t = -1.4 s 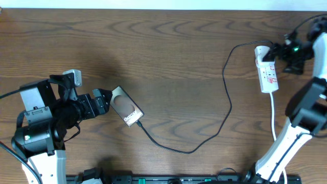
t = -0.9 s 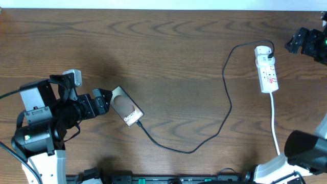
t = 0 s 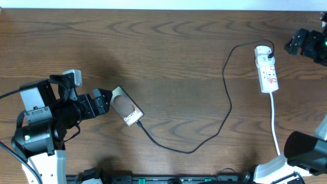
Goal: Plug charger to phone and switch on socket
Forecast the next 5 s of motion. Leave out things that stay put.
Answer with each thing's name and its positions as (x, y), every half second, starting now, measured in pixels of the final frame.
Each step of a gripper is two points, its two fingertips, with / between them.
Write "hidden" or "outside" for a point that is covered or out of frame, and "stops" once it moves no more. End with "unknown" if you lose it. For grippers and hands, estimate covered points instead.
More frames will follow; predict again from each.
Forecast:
robot's left gripper: (87, 96)/(112, 93) (87, 96)/(112, 93) (90, 103)/(117, 105) (82, 95)/(115, 106) (87, 96)/(117, 106) (95, 103)/(121, 110) (84, 104)/(112, 106) (81, 105)/(108, 105) (86, 104)/(113, 106) stops

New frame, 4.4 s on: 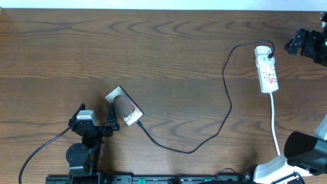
robot's right gripper: (286, 47)/(315, 57) (286, 47)/(315, 57) (286, 47)/(315, 57) (279, 11)/(314, 13) (249, 45)/(286, 35) (232, 93)/(264, 85) (228, 109)/(255, 104) (236, 105)/(265, 104) stops

